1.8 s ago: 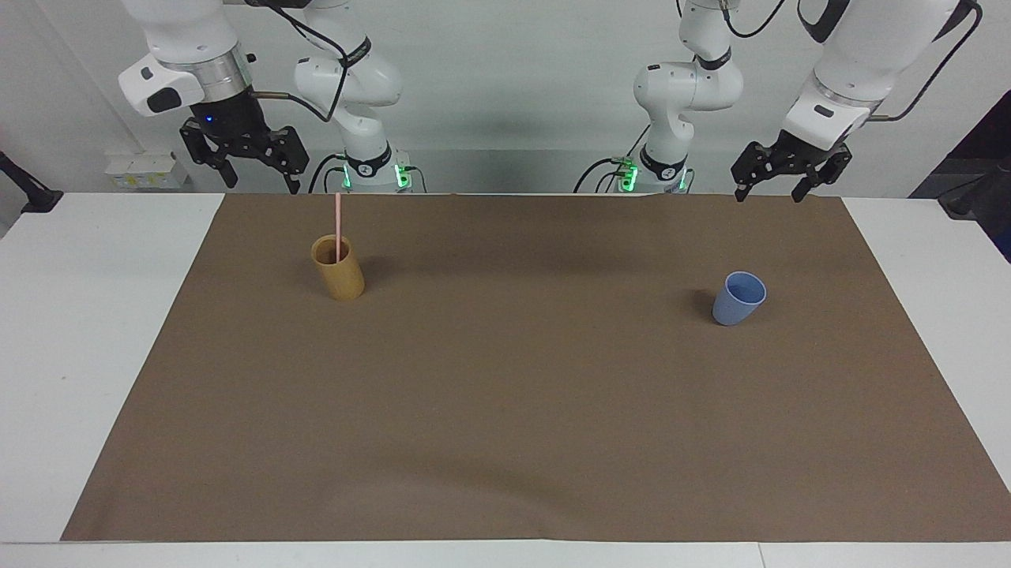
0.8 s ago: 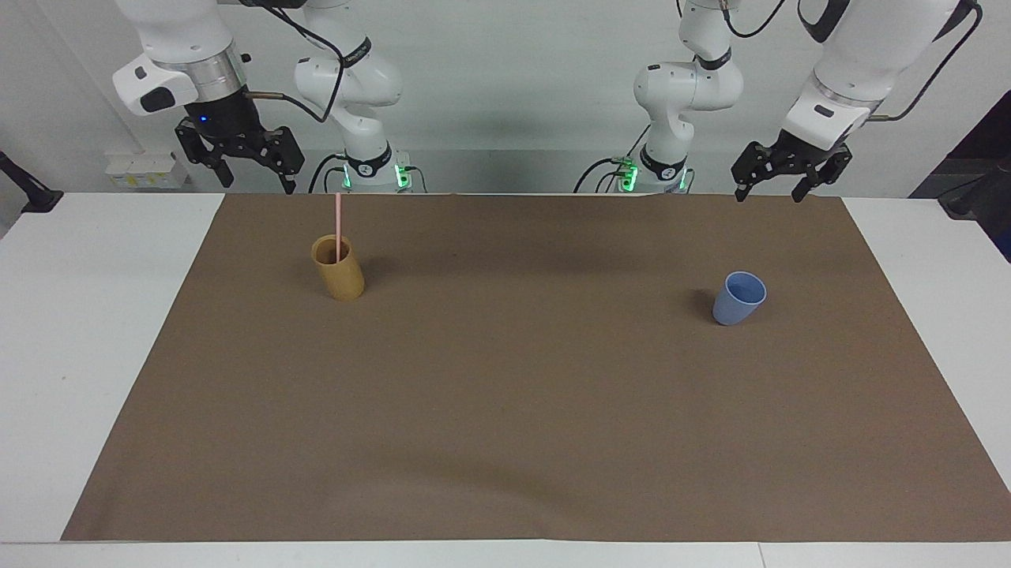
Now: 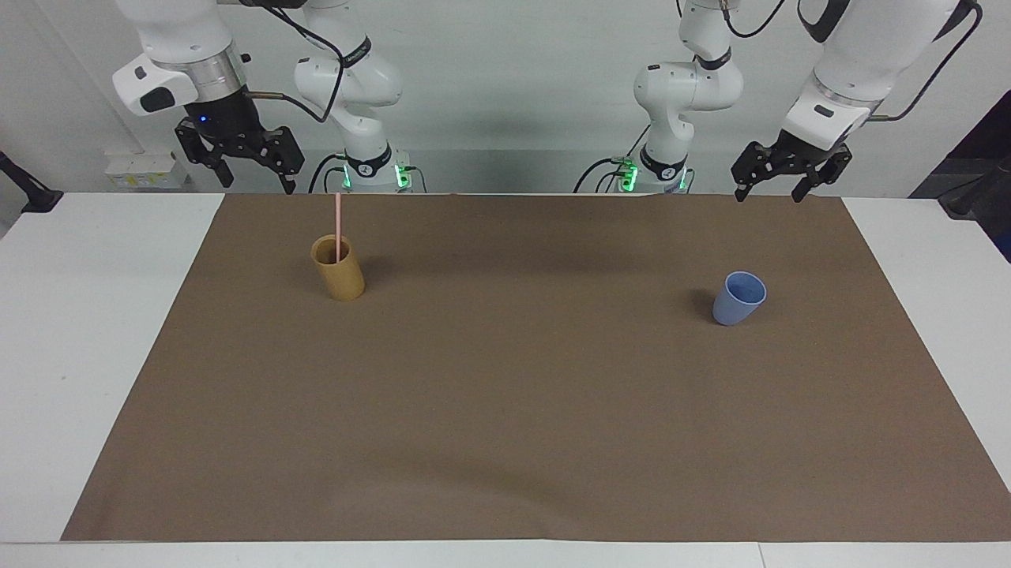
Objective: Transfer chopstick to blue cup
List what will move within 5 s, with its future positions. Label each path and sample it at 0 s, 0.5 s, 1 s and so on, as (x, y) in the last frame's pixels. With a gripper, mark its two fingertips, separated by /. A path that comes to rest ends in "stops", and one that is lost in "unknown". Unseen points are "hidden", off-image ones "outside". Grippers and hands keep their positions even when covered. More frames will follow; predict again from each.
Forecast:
robot's left gripper: (742, 198)/(794, 198) (742, 198)/(794, 198) (742, 198)/(794, 198) (742, 198)/(794, 198) (742, 198)/(794, 198) (742, 198)/(794, 198) (742, 198)/(794, 198) (742, 198)/(794, 197) (759, 204)/(809, 202) (772, 272)/(816, 271) (753, 288)/(796, 289)

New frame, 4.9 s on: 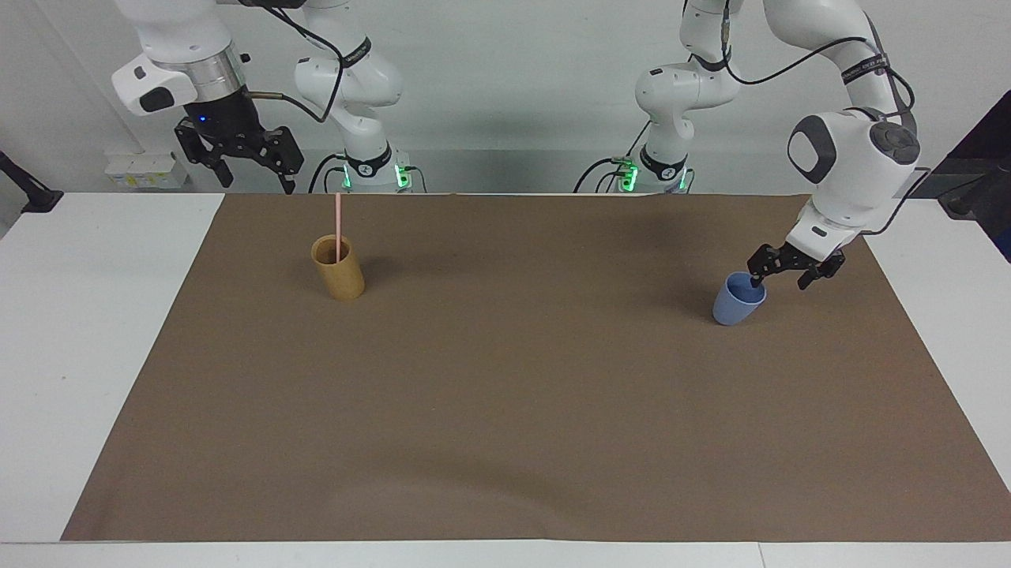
blue cup: (739, 298) (738, 300) (736, 303) (644, 299) (560, 280) (565, 288) stops
robot's left gripper: (757, 284)/(801, 285) (752, 301)/(777, 301) (756, 302)/(759, 303) (669, 300)/(671, 300) (571, 273)/(573, 273) (581, 285)/(583, 285) (585, 287)/(589, 286) (577, 287)/(596, 285) (606, 260)/(652, 257) (682, 250)/(734, 250) (746, 251)/(797, 246)
robot's right gripper: (231, 184)/(289, 190) (231, 184)/(289, 190) (231, 184)/(289, 190) (231, 184)/(289, 190) (229, 184)/(288, 190) (223, 183)/(281, 190) (222, 183)/(280, 191) (225, 186)/(283, 193) (237, 191)/(294, 197) (262, 196)/(315, 202) (295, 209)/(343, 213)

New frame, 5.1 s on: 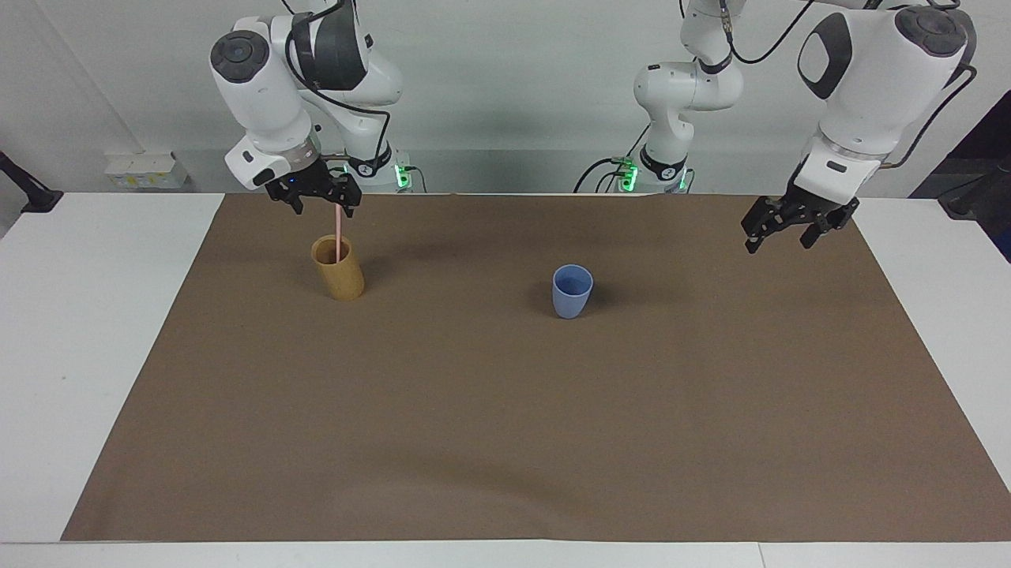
pink chopstick: (338, 243) (338, 243) (338, 243) (340, 243) (344, 245) (338, 244) (343, 232) (362, 216) (432, 211) (513, 209) (563, 217)
tan wooden cup: (338, 268) (338, 268) (338, 268) (342, 268) (351, 271) (345, 283) (343, 292) stops
robot's left gripper: (753, 249)/(803, 244) (752, 223)/(805, 219) (757, 216)/(811, 212) (769, 212)/(821, 206) (761, 211)/(814, 205) (771, 211)/(823, 205) stops
robot's right gripper: (302, 211)/(349, 214) (313, 211)/(357, 212) (323, 210)/(351, 210) (331, 210)/(351, 210) (339, 210)/(343, 210) (329, 206)/(333, 206) (337, 182)/(341, 182) (344, 162)/(348, 163) (430, 157)/(433, 158) (533, 164)/(536, 166) (570, 178)/(572, 181)

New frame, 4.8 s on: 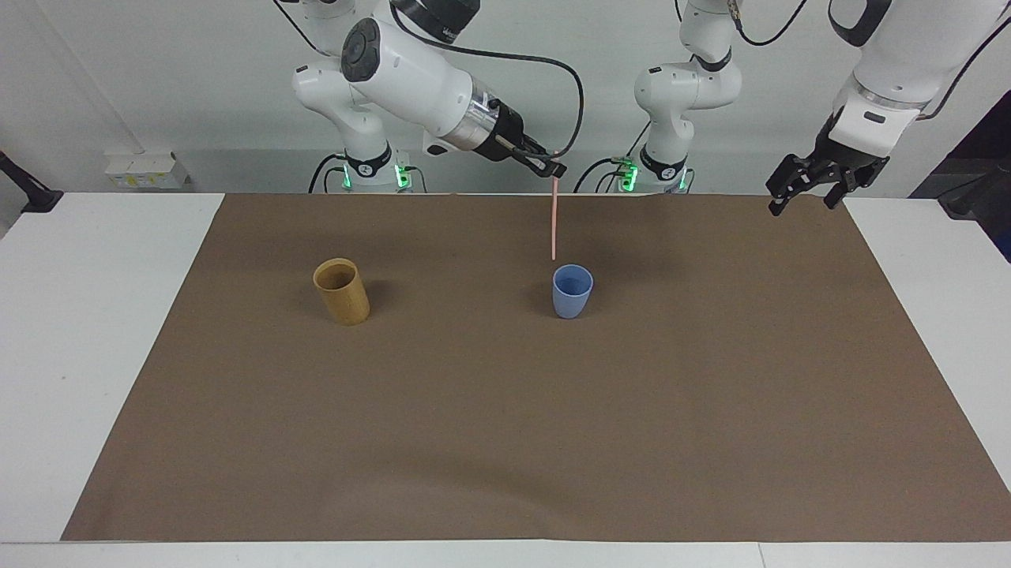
pink chopstick: (554, 211) (575, 224) (583, 239) (575, 256) (567, 259) stops
robot's right gripper: (558, 169)/(561, 171) (581, 190)/(583, 192) (589, 208)/(591, 210) (581, 226)/(583, 229) (573, 224)/(585, 240) (567, 217)/(588, 246) (542, 232)/(568, 258) (468, 269)/(500, 291) (367, 260)/(413, 270) (286, 205)/(341, 215) (266, 201)/(321, 212)

